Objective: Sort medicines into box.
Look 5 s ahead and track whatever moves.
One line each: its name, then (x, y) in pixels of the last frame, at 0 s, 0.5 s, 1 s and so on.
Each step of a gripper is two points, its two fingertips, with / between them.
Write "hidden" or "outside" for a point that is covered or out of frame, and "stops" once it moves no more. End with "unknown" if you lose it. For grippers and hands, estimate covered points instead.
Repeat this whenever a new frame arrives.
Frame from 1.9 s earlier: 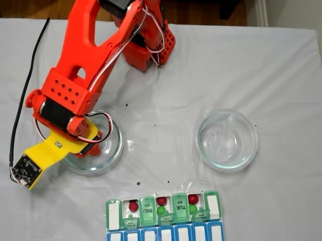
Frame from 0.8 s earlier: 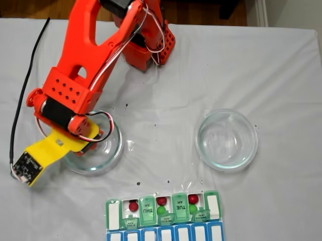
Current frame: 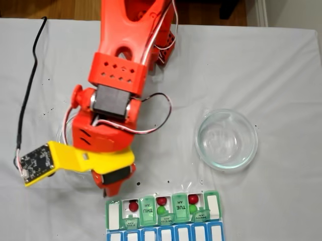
green FRI pillbox lid: (131, 223) (131, 223) (131, 227) (131, 231) (132, 235) (132, 231) (131, 228) (131, 226) stops
gripper: (106, 186)/(108, 191) (122, 203)/(124, 209) (130, 217)/(133, 223) (130, 218)/(133, 224) (124, 218)/(134, 238) (125, 215)/(132, 228) (123, 214)/(132, 231) (121, 207)/(122, 208) (182, 219)/(182, 219) (207, 229)/(207, 229) (202, 214)/(202, 214)

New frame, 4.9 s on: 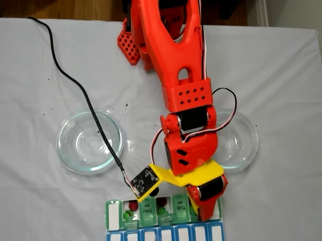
green MON pillbox lid: (201, 216) (199, 213) (198, 210) (197, 206) stops
green WED pillbox lid: (167, 219) (167, 219) (167, 219) (167, 219) (167, 219) (166, 217) (164, 211) stops
gripper: (204, 219)/(204, 219) (195, 194)/(195, 194) (190, 187)/(190, 187) (188, 222)/(188, 222) (171, 237)/(171, 237) (165, 225)/(165, 225) (163, 209)/(163, 209) (164, 197)/(164, 197) (162, 208)/(162, 208) (135, 234)/(135, 234) (129, 225)/(129, 225)

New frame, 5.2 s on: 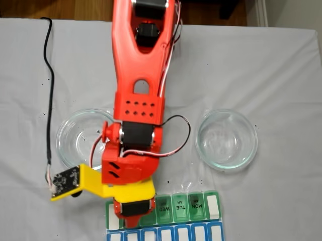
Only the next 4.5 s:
green FRI pillbox lid: (131, 222) (131, 214) stops
gripper: (129, 225)/(129, 225) (131, 207)/(131, 207) (132, 202)/(132, 202) (135, 192)/(135, 193) (135, 194)/(135, 194) (148, 157)/(148, 157) (151, 110)/(151, 110) (150, 105)/(150, 105) stops

